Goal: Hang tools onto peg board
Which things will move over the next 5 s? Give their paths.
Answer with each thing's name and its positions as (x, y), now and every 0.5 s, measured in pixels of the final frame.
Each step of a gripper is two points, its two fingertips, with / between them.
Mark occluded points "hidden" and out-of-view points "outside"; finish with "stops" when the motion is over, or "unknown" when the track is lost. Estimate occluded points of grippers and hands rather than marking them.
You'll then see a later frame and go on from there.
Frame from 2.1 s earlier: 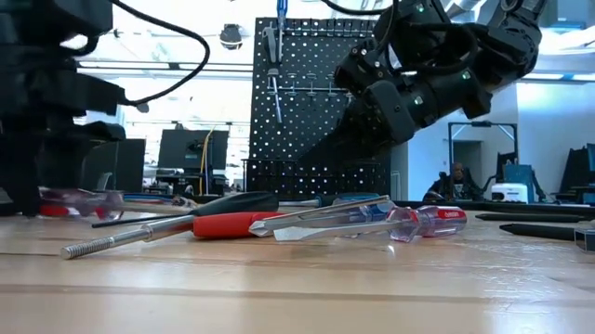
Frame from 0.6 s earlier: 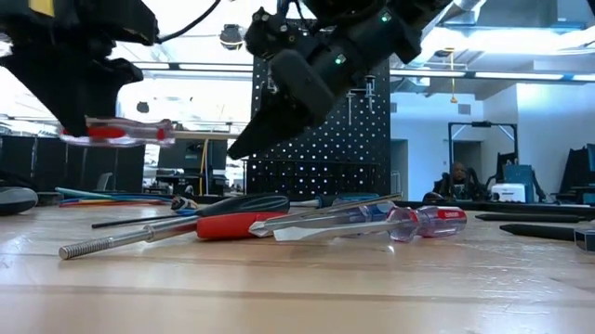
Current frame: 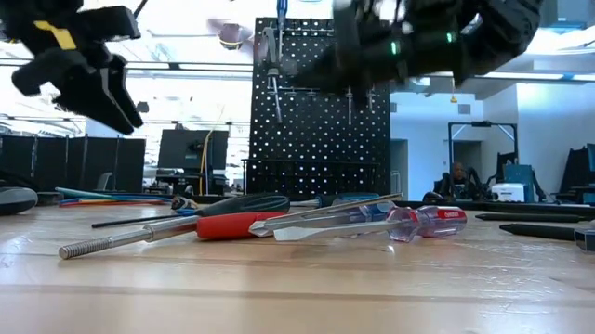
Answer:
robot's left gripper: (143, 123)/(134, 131) (181, 114)/(174, 119) (183, 112)/(175, 118) (182, 113)/(175, 118) (182, 113)/(175, 118) (182, 113)/(175, 118) (182, 113)/(174, 117) (200, 47)/(192, 42) outside outside outside
robot's right gripper: (286, 91)/(287, 92) (293, 6)/(294, 8) (289, 31)/(290, 33) (292, 38)/(293, 40) (294, 42)/(295, 44) (291, 38)/(293, 40) (289, 22)/(290, 23) outside outside stops

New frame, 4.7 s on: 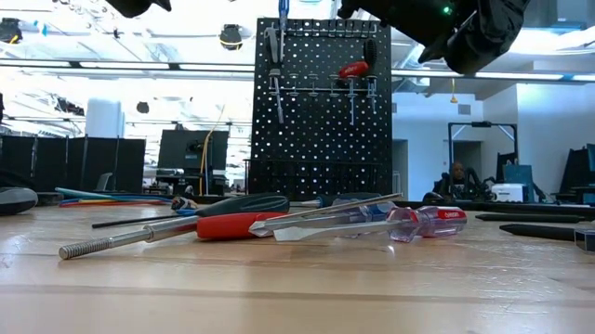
clear red-striped screwdriver: hidden hidden hidden hidden (323, 9) (326, 11) (329, 12) (332, 13) (331, 19) (293, 6) (299, 2)
robot's left gripper: outside outside outside (307, 12)/(307, 12) (317, 40)/(317, 40) (314, 46)/(314, 45) (315, 40)/(315, 40) (312, 62)/(312, 62) (312, 70)/(312, 70) (303, 17)/(303, 17) (302, 27)/(302, 27)
robot's right gripper: outside outside outside/(301, 4) outside outside outside outside outside outside stops

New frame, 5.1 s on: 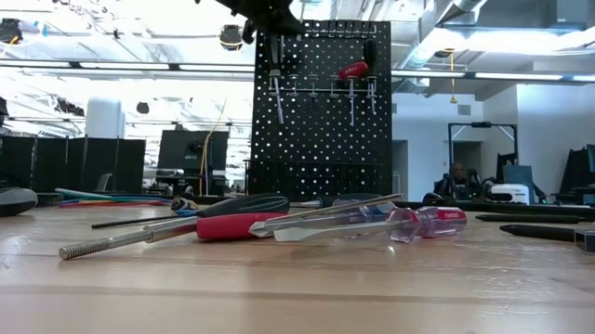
clear red-striped screwdriver: (303, 2) (302, 7) (302, 11) (302, 16) (301, 18) stops
robot's left gripper: (303, 31)/(303, 31) (301, 39)/(301, 39) (304, 51)/(304, 51) (303, 63)/(304, 62) (302, 64)/(311, 60) (296, 47)/(305, 43) (289, 45)/(299, 42) (275, 35)/(280, 30) (242, 121)/(247, 122) (255, 107)/(260, 108) (258, 104)/(264, 105)
robot's right gripper: outside outside outside outside outside outside outside outside outside/(355, 2) (333, 73)/(337, 76) (345, 185)/(333, 181)

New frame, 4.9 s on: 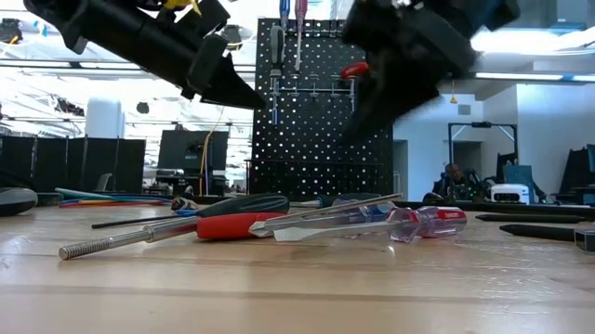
clear blue-striped screwdriver: (337, 220) (346, 219) (345, 219) (343, 219) (315, 215) (343, 201) (350, 182) (345, 174) (341, 187) (324, 101) (309, 7)
clear red Craftsman flathead screwdriver: (390, 225) (402, 226) stops
black-handled driver with knurled shaft: (189, 223) (189, 223) (189, 223) (189, 223) (147, 215) (106, 208) stops
red T-handle hex key: (264, 222) (269, 220) (269, 221) (269, 221) (226, 213) (194, 211) stops
robot's left gripper: (258, 104)/(264, 104) (250, 118)/(256, 119) (246, 121)/(251, 121) (250, 118)/(255, 118) (250, 120)/(255, 119) (253, 120)/(255, 119) (282, 186)/(276, 195) (284, 197)/(282, 201) (271, 206)/(270, 207) (297, 127)/(297, 127) outside
robot's right gripper: (344, 150)/(335, 154) (337, 177)/(326, 177) (434, 191)/(402, 195) (409, 255)/(378, 248) (382, 250)/(367, 247) (415, 221)/(404, 221) (410, 174)/(404, 176) (410, 175)/(404, 177) (438, 172)/(424, 175) (428, 154)/(418, 164) (395, 145)/(388, 152)

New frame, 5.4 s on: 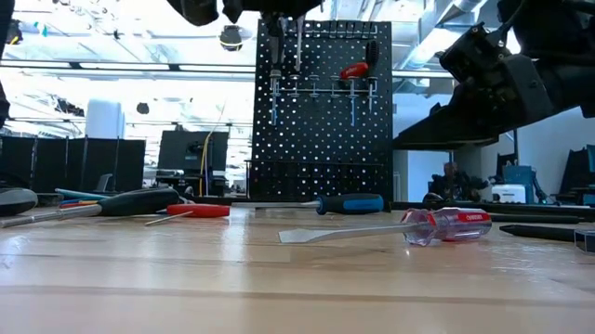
clear blue-striped screwdriver: hidden (318, 2) (318, 4) (318, 9) (319, 15) stops
clear red Craftsman flathead screwdriver: (406, 227) (406, 227) (406, 227) (406, 227) (406, 227) (406, 227) (406, 227) (406, 227) (373, 228) (397, 228) (413, 228)
robot's left gripper: outside (323, 19)/(323, 19) (317, 34)/(318, 34) (317, 44)/(320, 43) (318, 51)/(326, 46) (322, 65)/(335, 63) (327, 51)/(340, 57) (256, 114)/(260, 123) (265, 143)/(265, 150) (281, 159)/(283, 168) (279, 162)/(282, 170)
robot's right gripper: (395, 149)/(388, 155) (395, 150)/(388, 156) (395, 150)/(388, 155) (395, 150)/(388, 156) (396, 151)/(388, 156) (397, 156)/(390, 160) (398, 156)/(390, 160) (424, 152)/(396, 153) (446, 243)/(411, 232) (400, 181)/(379, 181) (419, 213)/(383, 214)

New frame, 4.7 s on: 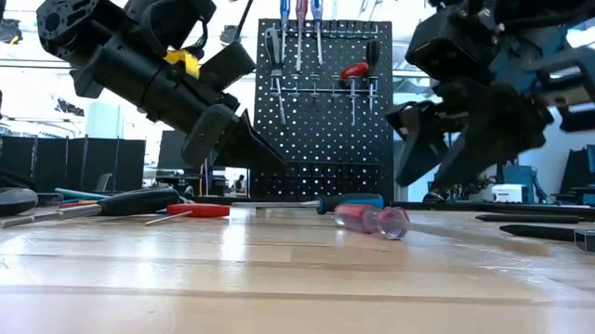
clear red Craftsman flathead screwdriver: (414, 228) (413, 227) (409, 227) (395, 229) (396, 206) (407, 124) (395, 34) (377, 3) (381, 3) (385, 7) (380, 15)
robot's left gripper: (281, 160)/(283, 168) (279, 161)/(279, 171) (267, 171)/(267, 177) (258, 161)/(257, 164) (262, 128)/(262, 127) (267, 124)/(265, 122) (356, 108)/(361, 107) (377, 64)/(386, 58) (383, 91)/(387, 86) (397, 44)/(400, 31) (407, 62)/(412, 50)
robot's right gripper: (429, 197)/(393, 194) (433, 197)/(403, 209) (403, 254)/(396, 254) (383, 282)/(389, 282) (394, 243)/(401, 244) (436, 128)/(441, 131) (378, 1)/(380, 7) outside outside outside/(372, 2) (367, 14)/(370, 16)

